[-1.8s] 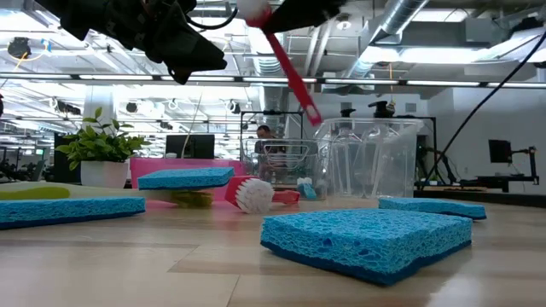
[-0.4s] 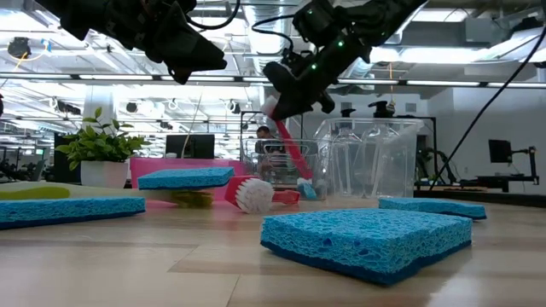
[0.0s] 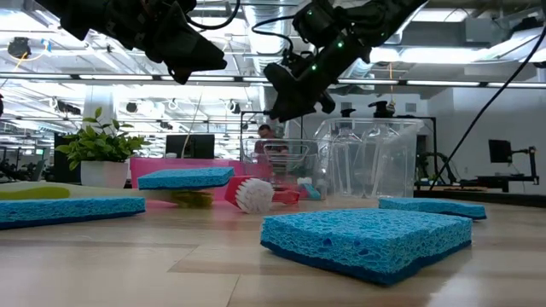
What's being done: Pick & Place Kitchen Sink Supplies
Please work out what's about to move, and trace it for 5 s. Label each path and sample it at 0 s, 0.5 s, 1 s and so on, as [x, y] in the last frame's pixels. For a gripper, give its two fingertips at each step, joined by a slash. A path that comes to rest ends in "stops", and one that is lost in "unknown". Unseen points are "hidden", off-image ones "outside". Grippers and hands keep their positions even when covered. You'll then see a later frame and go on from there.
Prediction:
left gripper: [183, 84]/[226, 66] [183, 84]/[226, 66] [183, 84]/[226, 66] [182, 84]/[225, 67] [178, 85]/[219, 71] [169, 88]/[207, 78] [161, 90]/[194, 85] [157, 91]/[189, 88] stops
right gripper: [269, 117]/[283, 120] [260, 104]/[270, 104] [263, 103]/[272, 106] [276, 115]/[286, 125] [275, 118]/[286, 127] [274, 126]/[286, 133] [273, 133]/[287, 140] [271, 155]/[285, 162] [269, 185]/[282, 194] [275, 192]/[285, 204] [279, 199]/[286, 208]

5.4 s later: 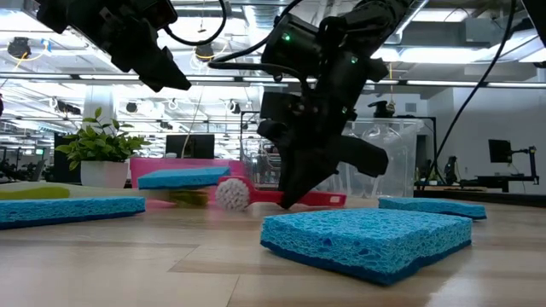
red dish brush: [277, 194] [285, 85] hidden hidden [293, 180] [300, 194] stops
right gripper: [280, 203]/[286, 208] [289, 90]/[297, 94] outside outside [275, 29]/[282, 31] [303, 75]/[309, 78] [334, 133]/[340, 136] [347, 175]/[353, 178] [349, 185]/[355, 189] [350, 196]/[356, 201] [347, 202]/[353, 206]

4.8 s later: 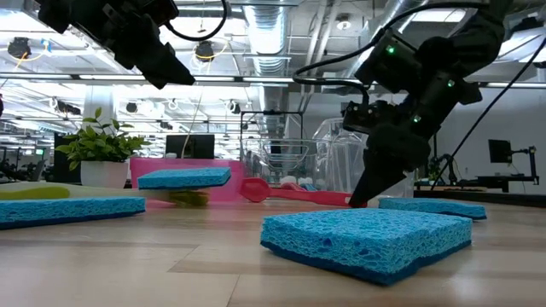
red dish brush: [300, 194] [295, 193] [293, 188] [284, 147] [281, 54] [282, 68] [283, 86] [279, 89] [276, 96] [278, 134] [280, 172]
blue sponge: [184, 178] [184, 178] [181, 179] [169, 183] [163, 199] stops
right gripper: [348, 203]/[355, 207] [345, 200]/[351, 204] [344, 197]/[350, 201] [334, 161]/[340, 165] [309, 77]/[315, 80] [298, 90]/[304, 94] [296, 107]/[302, 111] [295, 106]/[302, 110] [295, 101]/[304, 107] [292, 96]/[307, 111] [289, 90]/[311, 114]

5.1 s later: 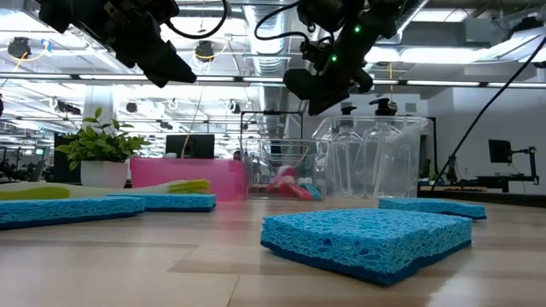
red dish brush: [281, 180] [262, 187] stops
green and white dish brush: [101, 191] [101, 191] [101, 191] [101, 191] [101, 191] [101, 191] [104, 176] [171, 84] [238, 51] [282, 76] [282, 113]
left gripper: [161, 87]/[195, 80] [161, 87]/[195, 80] [159, 90]/[196, 80] [139, 125]/[166, 117] [119, 159]/[136, 155] [99, 194]/[107, 192] [104, 187]/[112, 189] [177, 90]/[188, 89] [241, 57]/[248, 50] [282, 82]/[290, 77] [281, 118]/[290, 114]
right gripper: [288, 89]/[311, 115] [288, 78]/[313, 97] [334, 94]/[340, 97] [348, 91]/[354, 95] [363, 88]/[368, 93] [378, 85]/[382, 91] [378, 86]/[382, 92] [378, 87]/[382, 93] [379, 84]/[384, 89] [385, 85]/[389, 91] [386, 87]/[391, 93]

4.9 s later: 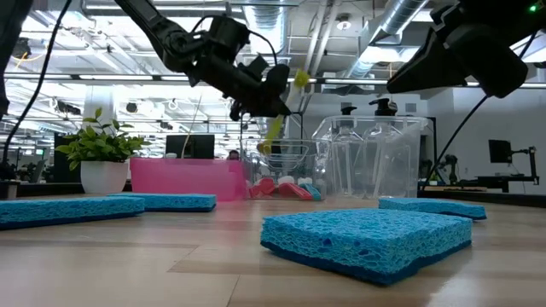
green and white dish brush: [282, 113] [282, 117] [279, 131] [274, 148] [269, 165] stops
left gripper: [282, 117]/[290, 113] [278, 121]/[289, 117] [274, 122]/[289, 118] [270, 122]/[288, 118] [266, 122]/[288, 118] [236, 104]/[264, 99] [199, 82]/[235, 74] [150, 80]/[189, 63] [141, 97]/[174, 81] [146, 119]/[179, 116] [164, 154]/[174, 154]
right gripper: [386, 87]/[391, 93] [386, 87]/[391, 93] [386, 87]/[391, 93] [386, 87]/[391, 93] [386, 87]/[391, 93] [398, 86]/[403, 92] [413, 86]/[419, 92] [380, 55]/[384, 62] [348, 54]/[352, 60] [387, 107]/[392, 113] [390, 114]/[395, 119]

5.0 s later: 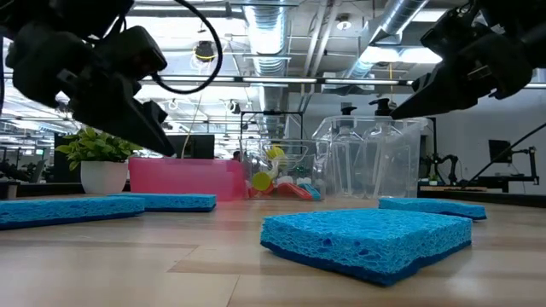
blue sponge: [67, 211] [67, 211] [67, 211] [65, 215] [71, 214] [77, 213] [83, 211] [78, 204] [70, 189] [106, 160] [154, 129]
left gripper: [164, 154]/[174, 154] [112, 169]/[123, 162] [38, 175]/[50, 170] [23, 206]/[32, 202] [31, 208]/[42, 202] [39, 209]/[51, 203] [47, 211]/[60, 203] [8, 212]/[14, 193] [0, 191]/[1, 164] [55, 160]/[57, 138] [123, 128]/[127, 114]

